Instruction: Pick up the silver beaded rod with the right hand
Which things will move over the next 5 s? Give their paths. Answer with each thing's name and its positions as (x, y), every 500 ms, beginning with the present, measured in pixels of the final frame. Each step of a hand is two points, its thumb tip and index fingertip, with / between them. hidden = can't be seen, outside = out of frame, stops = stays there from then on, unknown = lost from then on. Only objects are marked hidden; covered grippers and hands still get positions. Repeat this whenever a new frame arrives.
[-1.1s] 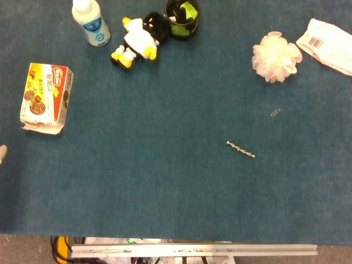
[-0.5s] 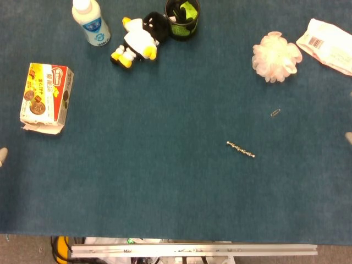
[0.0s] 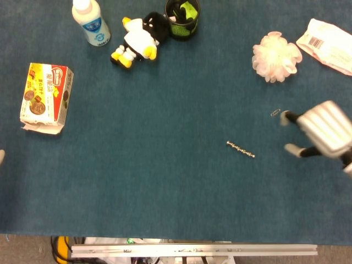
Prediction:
silver beaded rod: (241, 149) (241, 149) (241, 149) (241, 149) (240, 148) (240, 146) (240, 146) (240, 145) (241, 142) (249, 135) (267, 124)
right robot hand: (285, 146)/(284, 124) (249, 154)/(247, 137) (248, 162)/(246, 146) (248, 159)/(248, 145) (248, 154)/(251, 142) (247, 151)/(252, 140) (245, 150)/(251, 142) (244, 150)/(250, 144) (244, 148)/(251, 143) (249, 142)/(257, 139) (265, 130)/(274, 128)
left robot hand: (3, 151)/(0, 123) (1, 153)/(0, 125) (1, 154)/(0, 126) (1, 155)/(0, 127) (0, 156)/(0, 128) (0, 157)/(0, 129) outside outside outside outside outside

